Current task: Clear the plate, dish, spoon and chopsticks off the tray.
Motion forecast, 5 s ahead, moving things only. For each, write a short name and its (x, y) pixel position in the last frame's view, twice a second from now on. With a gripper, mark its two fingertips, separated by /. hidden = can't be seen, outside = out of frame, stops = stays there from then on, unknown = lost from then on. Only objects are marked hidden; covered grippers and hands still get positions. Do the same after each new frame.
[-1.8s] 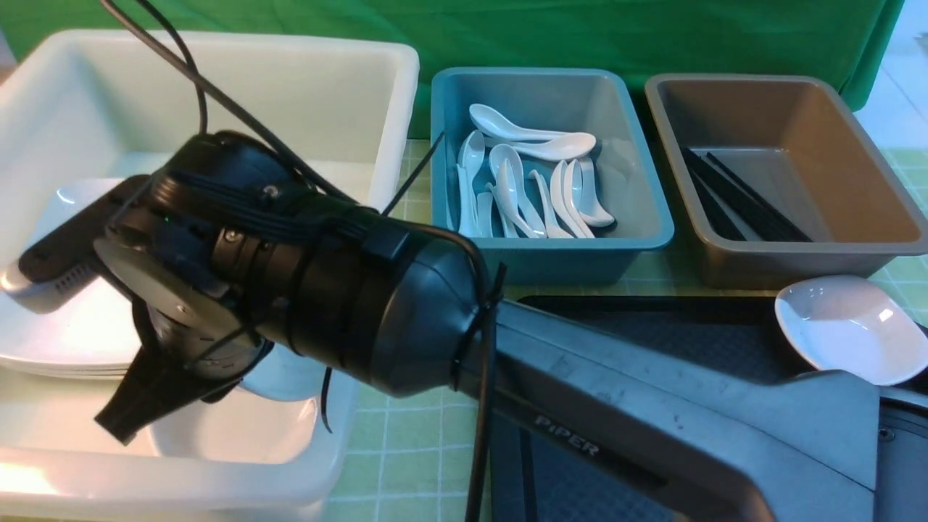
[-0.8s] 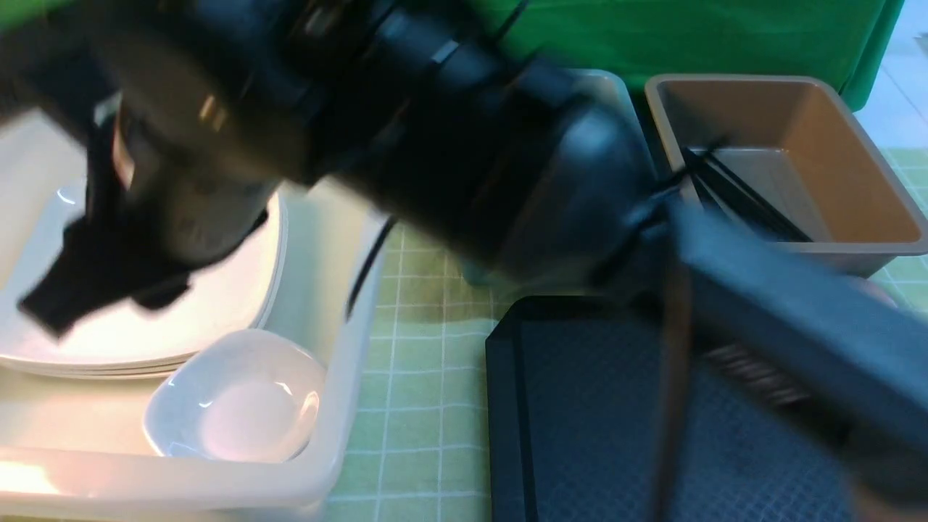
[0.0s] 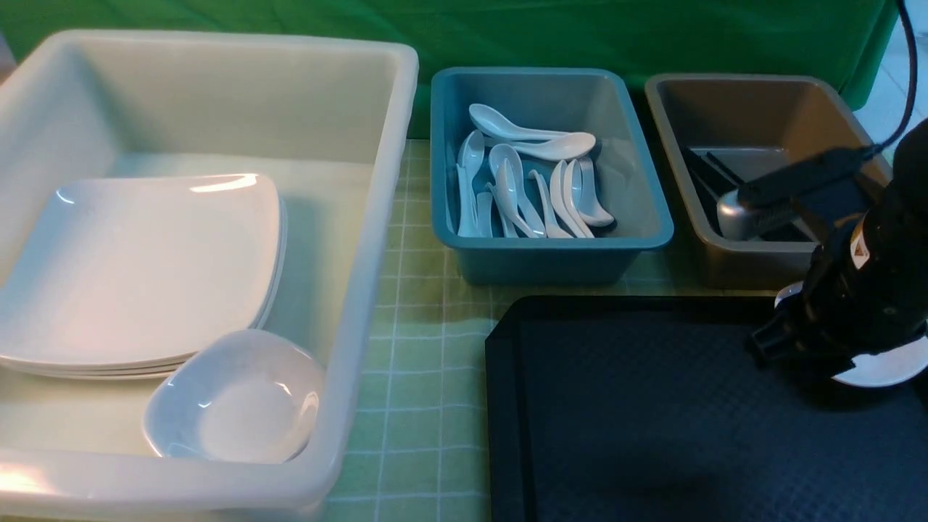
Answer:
small white dish: (851, 331) (853, 333) (761, 325) (563, 303) (364, 281) (246, 311) (224, 394) (231, 396) stops
robot's right gripper: (795, 357)/(827, 344) (784, 366)/(826, 349) (798, 370)/(808, 364) (848, 361)/(852, 359) (500, 223)/(505, 220) (222, 357)/(225, 353) (221, 394)/(233, 378) (164, 355)/(200, 314) outside outside outside

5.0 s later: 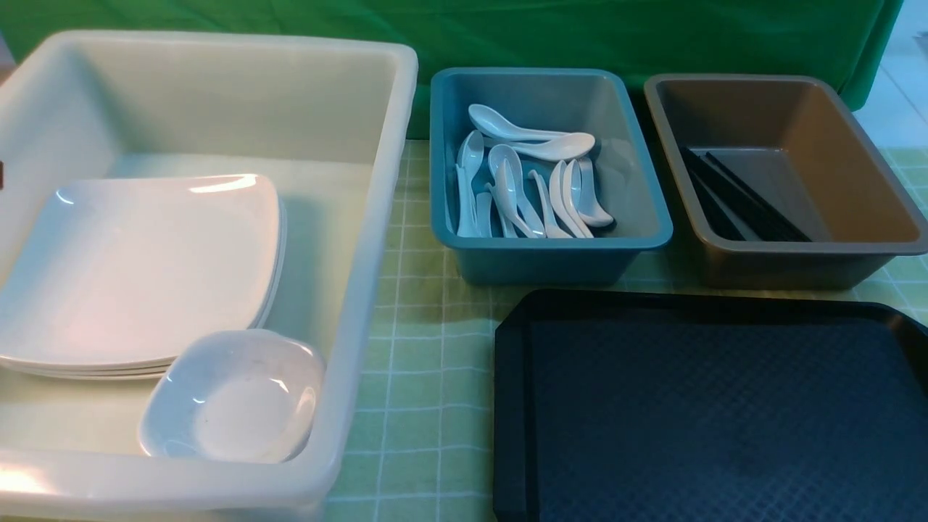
robot's left gripper: outside outside outside outside outside outside outside outside (33, 131)/(35, 130) (79, 368)/(81, 368) outside
robot's right gripper: outside (796, 462)/(797, 459) outside outside outside (912, 367)/(927, 348) outside outside stops

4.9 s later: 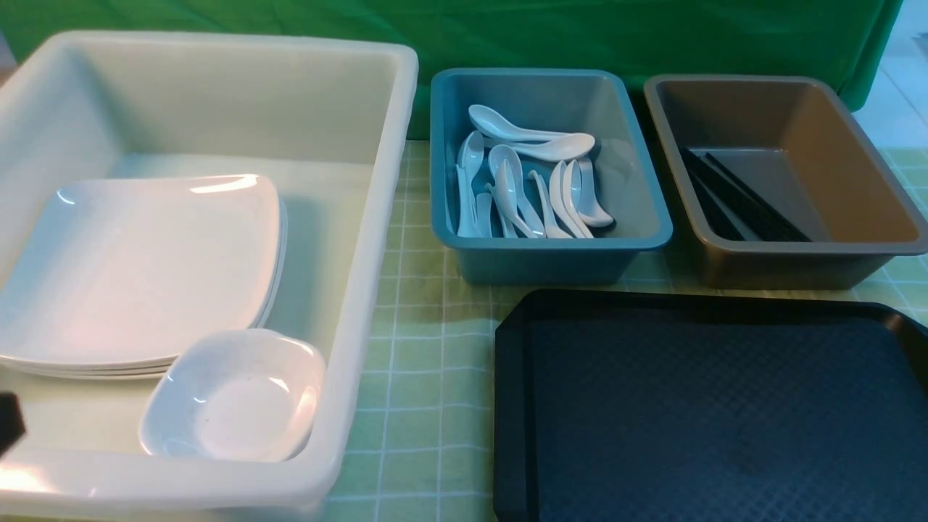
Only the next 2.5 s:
robot's left gripper: (1, 413)/(3, 414) outside outside (16, 452)/(19, 452) stops

